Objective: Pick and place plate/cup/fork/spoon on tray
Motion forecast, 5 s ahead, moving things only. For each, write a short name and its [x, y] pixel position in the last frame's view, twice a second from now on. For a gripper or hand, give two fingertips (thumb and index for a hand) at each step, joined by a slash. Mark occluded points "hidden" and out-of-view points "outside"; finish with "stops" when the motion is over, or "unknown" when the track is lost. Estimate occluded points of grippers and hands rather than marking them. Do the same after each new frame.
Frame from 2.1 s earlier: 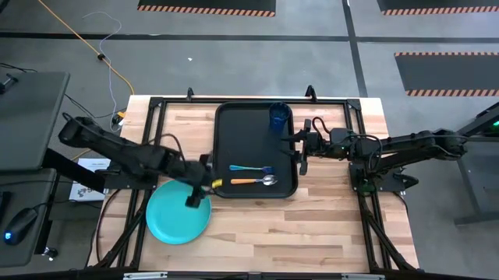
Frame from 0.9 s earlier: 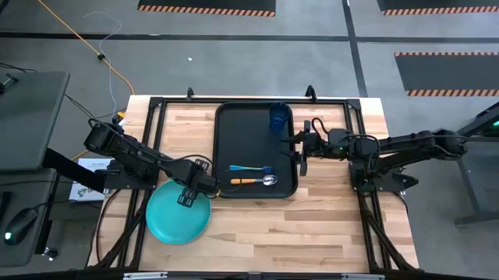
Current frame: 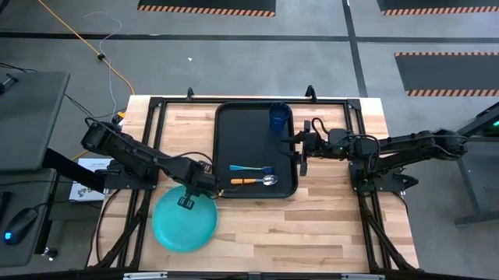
turquoise plate: [185, 219] [214, 186] [237, 140] [246, 138] stops
robot's left gripper: [200, 188]/[200, 189] [210, 154]/[210, 154] [220, 109]/[220, 109] [230, 117]/[230, 117] [229, 118]/[230, 119] [226, 112]/[230, 117] [229, 82]/[234, 88] [222, 134]/[222, 134] [209, 151]/[209, 151] [204, 164]/[204, 164] [200, 164]/[200, 164]
robot's right gripper: [278, 150]/[279, 141] [278, 150]/[279, 141] [278, 150]/[279, 141] [278, 150]/[280, 141] [278, 150]/[280, 141] [278, 150]/[280, 141] [279, 151]/[280, 142] [278, 151]/[280, 141] [279, 151]/[280, 142] [283, 151]/[284, 142] [294, 153]/[295, 144]

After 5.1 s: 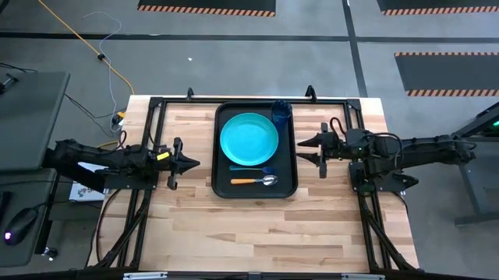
robot's left gripper: [200, 164]/[200, 164] [200, 164]/[200, 164] [200, 164]/[200, 164] [201, 165]/[201, 165] [201, 165]/[201, 165] [201, 165]/[201, 165] [201, 165]/[201, 165] [196, 153]/[196, 153] stops
robot's right gripper: [296, 153]/[297, 145] [310, 152]/[310, 152] [317, 158]/[317, 158] [313, 164]/[313, 164] stops

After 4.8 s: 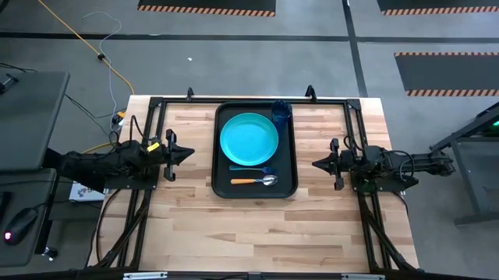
human hand: outside outside [0, 226]/[9, 216] [1, 226]/[15, 214] [3, 223]/[20, 210] [3, 224]/[22, 210] [1, 223]/[17, 211] stops

